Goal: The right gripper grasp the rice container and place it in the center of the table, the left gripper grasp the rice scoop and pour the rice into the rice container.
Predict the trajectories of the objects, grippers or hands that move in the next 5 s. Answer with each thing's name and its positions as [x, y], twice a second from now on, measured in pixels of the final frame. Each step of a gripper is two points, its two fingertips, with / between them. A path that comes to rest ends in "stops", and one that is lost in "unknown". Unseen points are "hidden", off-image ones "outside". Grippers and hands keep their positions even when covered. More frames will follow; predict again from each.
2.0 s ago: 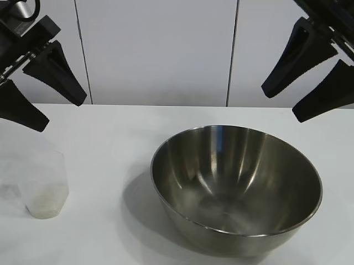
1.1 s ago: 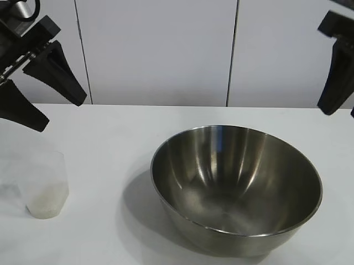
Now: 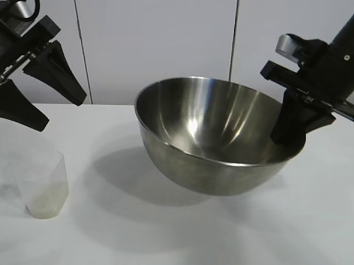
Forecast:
stainless steel bowl: [219, 136] [163, 155] [144, 178] stops
left gripper: [82, 101]/[44, 127] [82, 101]/[44, 127] [82, 101]/[44, 127] [82, 101]/[44, 127] [82, 101]/[44, 127] [82, 101]/[44, 127] [82, 101]/[44, 127] [82, 101]/[44, 127] [82, 101]/[44, 127] [83, 101]/[44, 126] [83, 96]/[46, 119]
right gripper: [276, 140]/[287, 139] [233, 152]/[242, 151] [211, 173]/[223, 173] [211, 140]/[236, 146] [298, 43]/[322, 41] outside outside outside outside outside outside

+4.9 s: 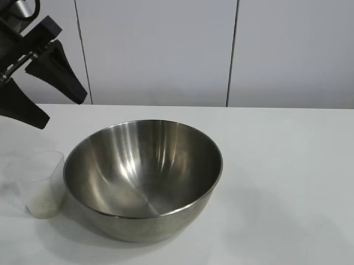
left gripper: [83, 99]/[45, 124] outside outside outside outside outside [10, 208]/[1, 222] [16, 189]/[4, 210] [20, 177]/[8, 197] [22, 175]/[10, 192] [18, 169]/[11, 187]

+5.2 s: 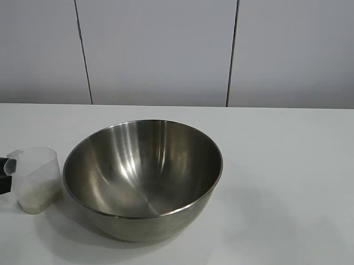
clear plastic rice scoop: [35, 179] [36, 178] [35, 180] [36, 180] [36, 180] [36, 178] [35, 170] [29, 139] [23, 107] [60, 81] [100, 80]
left gripper: [15, 165]/[11, 184] [13, 169]/[8, 190] [10, 177]/[3, 197] [10, 180]/[3, 200] [13, 177]/[5, 196] [20, 167]/[12, 186] [22, 163]/[14, 182] outside outside [48, 51]/[34, 94] [104, 42]/[87, 77]

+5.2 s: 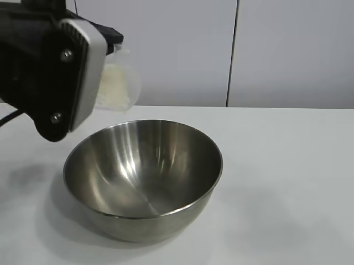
clear plastic rice scoop: [112, 80] hidden hidden [71, 34] [37, 56] [23, 100] [29, 165] [30, 176] [31, 177] stops
left gripper: [122, 39]/[104, 72] [129, 51]/[103, 89] [114, 50]/[83, 94] [66, 11]/[84, 66] outside outside [6, 149]/[6, 168] [9, 163]/[8, 187] [11, 168]/[6, 193] outside outside

